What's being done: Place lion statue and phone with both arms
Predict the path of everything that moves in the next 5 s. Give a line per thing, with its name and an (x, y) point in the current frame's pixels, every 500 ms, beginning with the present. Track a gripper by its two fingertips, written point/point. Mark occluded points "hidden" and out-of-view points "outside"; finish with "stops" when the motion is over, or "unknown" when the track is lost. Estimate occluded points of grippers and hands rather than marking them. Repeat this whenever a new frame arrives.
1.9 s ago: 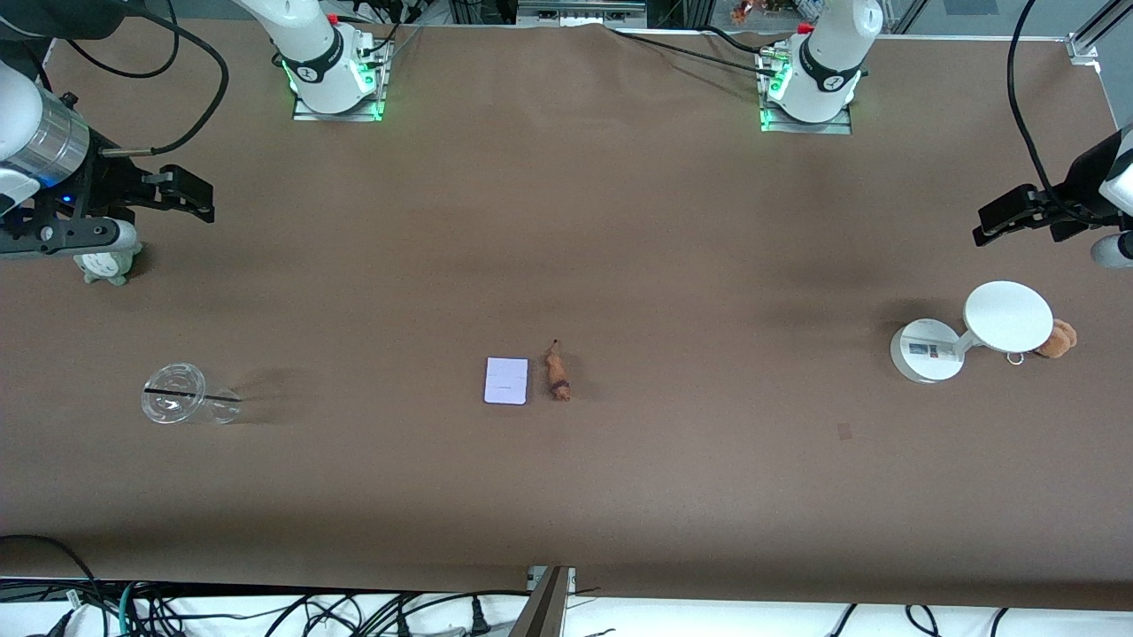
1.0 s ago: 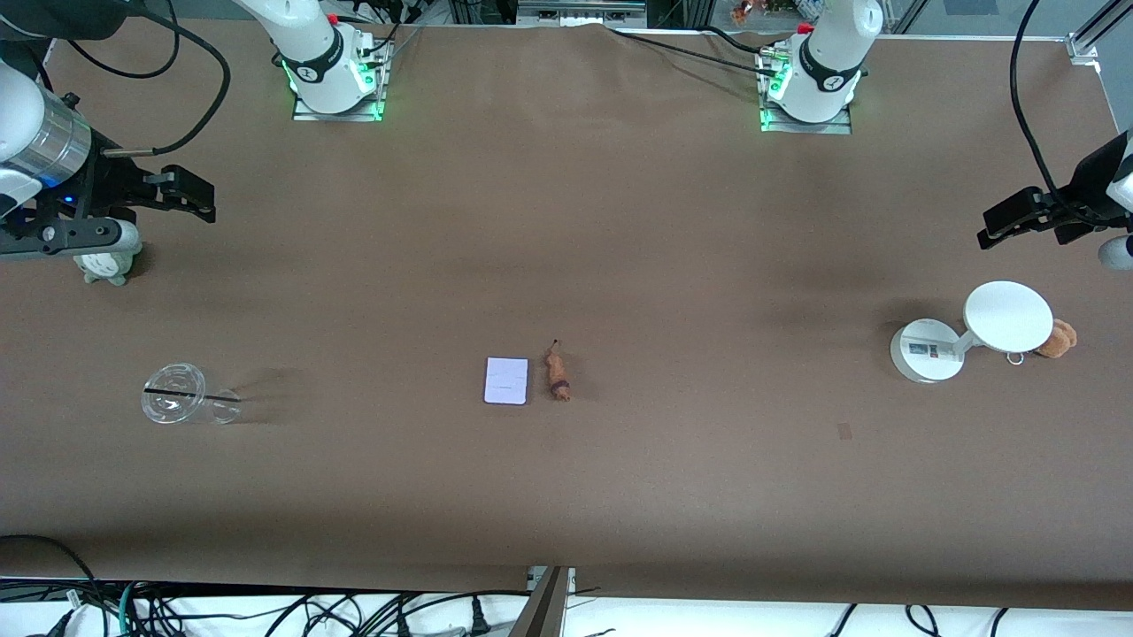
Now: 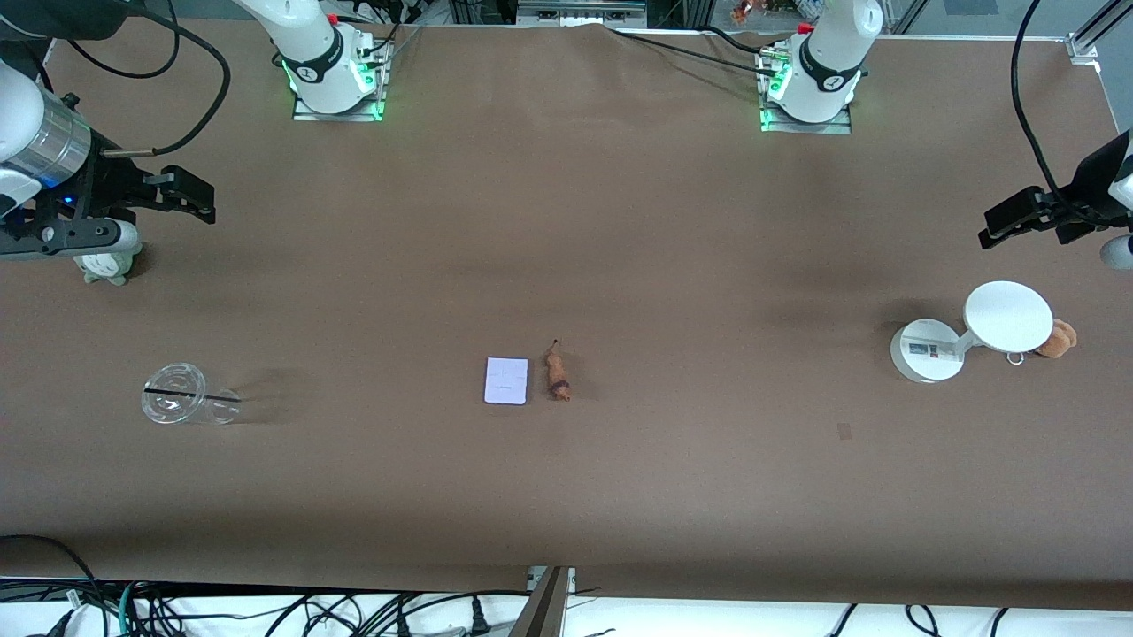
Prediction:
robot's left gripper: (984, 242)/(1056, 236) (984, 242)/(1056, 236) (984, 242)/(1056, 236) (984, 242)/(1057, 236) (943, 283)/(1007, 268) (829, 333)/(886, 318) (766, 351)/(821, 338) (659, 332)/(711, 313) (597, 348)/(645, 325) (546, 361)/(588, 341) (529, 364)/(572, 345)
robot's right gripper: (138, 223)/(210, 218) (139, 225)/(211, 220) (151, 244)/(222, 239) (164, 254)/(232, 249) (166, 256)/(233, 250) (169, 258)/(236, 253) stops

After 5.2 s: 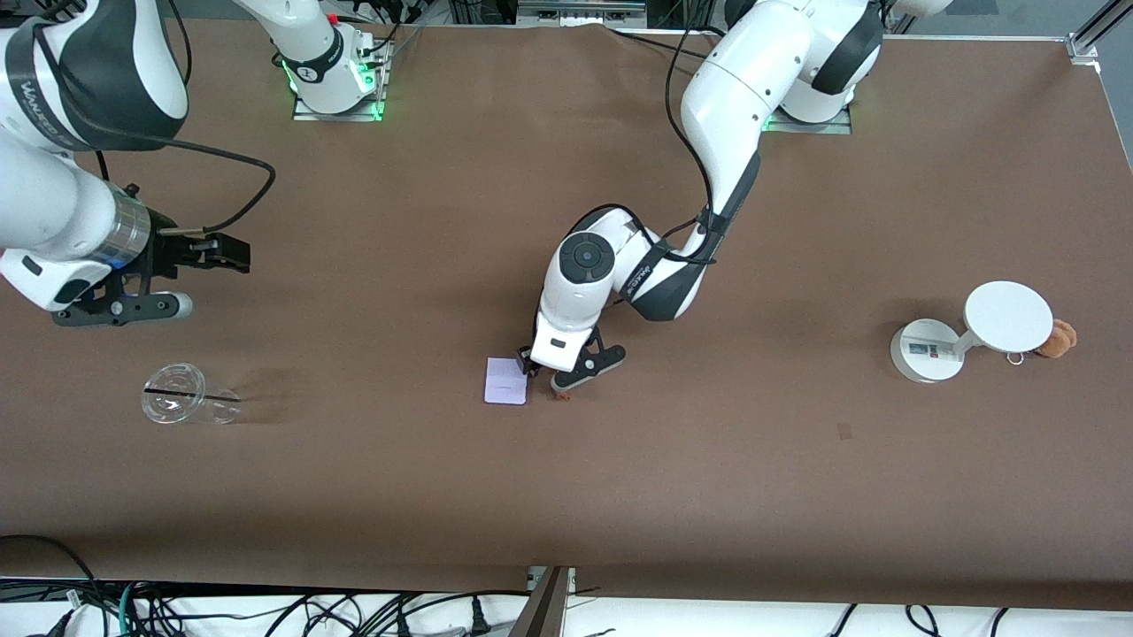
brown lion statue: (558, 373) hidden hidden hidden (767, 418) (828, 389) (846, 389) stops
lavender phone: (506, 380) (506, 380) (506, 380) (506, 380) (506, 380) (506, 380) (506, 381) (506, 383) (491, 391) (413, 402) (321, 407)
robot's left gripper: (532, 370)/(567, 354) (552, 376)/(566, 372) (593, 405)/(607, 400) (697, 435)/(712, 434) (749, 400)/(764, 400) (826, 381)/(841, 382) (837, 383)/(854, 385) (827, 383)/(874, 388) (863, 356)/(918, 363) (941, 281)/(1011, 288) (985, 253)/(1061, 257)
robot's right gripper: (178, 272)/(244, 267) (224, 310)/(282, 306) (318, 350)/(371, 351) (432, 357)/(480, 364) (471, 366)/(517, 371) (483, 374)/(529, 377) (483, 381)/(528, 385) (488, 385)/(529, 389) (483, 387)/(521, 390) (385, 412)/(427, 412) (286, 415)/(328, 411)

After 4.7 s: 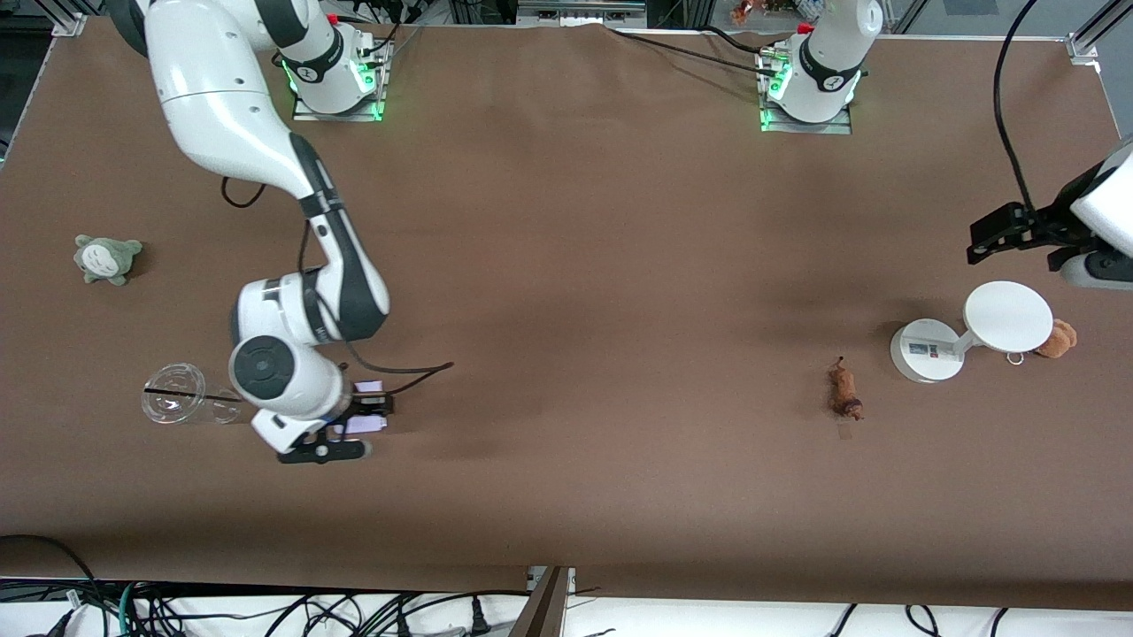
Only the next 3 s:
lavender phone: (365, 407) (294, 407) stops
robot's right gripper: (338, 414)/(381, 411) (267, 414)/(309, 409) (272, 413)/(314, 408) (273, 411)/(314, 407) (261, 419)/(310, 414) (215, 377)/(274, 370) (170, 303)/(237, 295)

